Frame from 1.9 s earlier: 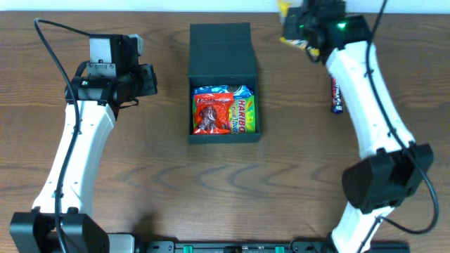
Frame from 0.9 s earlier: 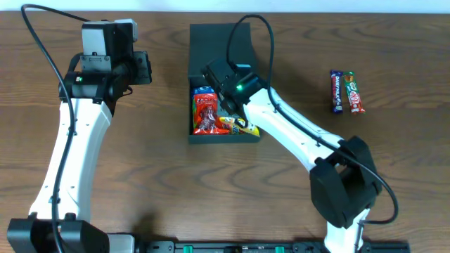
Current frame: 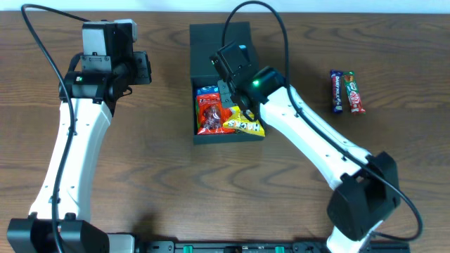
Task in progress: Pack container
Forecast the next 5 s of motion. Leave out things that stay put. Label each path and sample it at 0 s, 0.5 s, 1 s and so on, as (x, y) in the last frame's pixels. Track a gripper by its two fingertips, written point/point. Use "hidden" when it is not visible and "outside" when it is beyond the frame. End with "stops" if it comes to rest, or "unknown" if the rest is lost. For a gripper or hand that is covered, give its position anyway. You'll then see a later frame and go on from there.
purple Dairy Milk bar: (337, 92) (337, 92) (337, 92) (337, 92) (337, 92) (337, 92) (337, 92) (337, 92) (337, 92) (327, 85) (302, 66)
right gripper: (228, 108)/(240, 106) (229, 121)/(242, 118) (230, 118)/(242, 115) (230, 116)/(242, 114) (229, 116)/(241, 113) (247, 91)/(255, 95) (265, 66)/(269, 76) (283, 41)/(283, 58) (311, 74)/(320, 80) (320, 86)/(333, 85) (298, 69)/(308, 65)

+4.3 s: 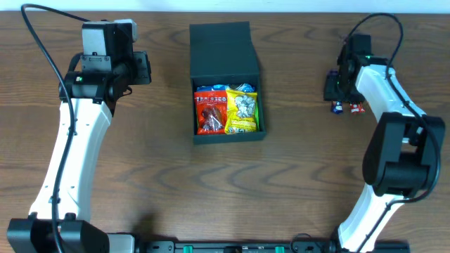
purple Dairy Milk bar: (337, 92) (312, 74) (287, 55) (246, 57) (227, 67) (229, 86) stops
red and green KitKat bar: (354, 92) hidden hidden (354, 92) (354, 92) (354, 92) (354, 92) (354, 92) (345, 87) (323, 75) (296, 77)
left gripper: (149, 67)/(149, 72) (149, 67)/(149, 72) (148, 67)/(148, 72) (143, 65)/(143, 70) (139, 64)/(139, 68) stops
right gripper: (328, 93)/(343, 93) (307, 76)/(318, 73) (286, 58)/(293, 52) (250, 61)/(254, 53) (234, 72)/(235, 63) (264, 76)/(263, 61) (319, 69)/(317, 54) (345, 83)/(352, 73) (335, 85)/(350, 84) (317, 74)/(328, 73) (294, 76)/(301, 74)

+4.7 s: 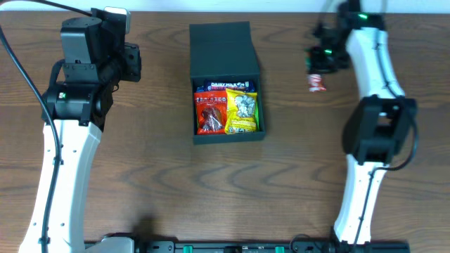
red and green KitKat bar: (314, 70) (284, 81) (254, 91) (229, 99) (229, 95) (229, 93) (229, 93) (228, 93) (226, 94) (224, 99) (224, 99)
left gripper: (139, 62)/(139, 66) (139, 61)/(139, 66) (139, 61)/(139, 65) (139, 60)/(139, 65) (139, 60)/(139, 65) (149, 61)/(149, 65) (168, 68)/(168, 72) (178, 81)/(177, 85) (190, 93)/(189, 96) (183, 91)/(182, 94) (167, 66)/(165, 70)
right gripper: (310, 69)/(319, 68) (283, 81)/(289, 78) (257, 93)/(259, 87) (235, 99)/(235, 90) (235, 80)/(235, 68) (245, 59)/(243, 48) (264, 59)/(262, 54) (266, 84)/(267, 80) (260, 91)/(259, 87) (258, 96)/(257, 92) (265, 74)/(264, 71)

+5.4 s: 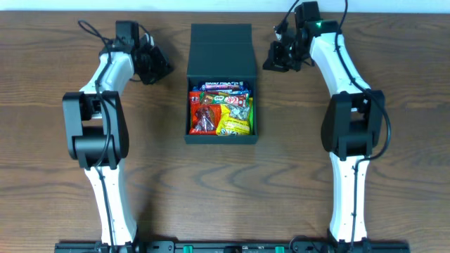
dark green box with hinged lid: (221, 84) (221, 84) (221, 84) (223, 71) (221, 108) stops
left gripper: (173, 67)/(172, 70) (186, 64)/(186, 67) (186, 59)/(185, 63) (190, 43)/(190, 46) (191, 34)/(191, 37) (178, 53)/(178, 56) (179, 104)/(174, 107) (180, 155)/(169, 158) (177, 193)/(163, 196) (161, 178)/(151, 185) (144, 162)/(139, 173)
right gripper: (264, 68)/(264, 65) (257, 71)/(256, 69) (255, 67)/(254, 63) (261, 60)/(261, 56) (257, 58)/(257, 55) (269, 53)/(269, 49) (271, 107)/(276, 106) (274, 161)/(284, 162) (276, 204)/(290, 207) stops

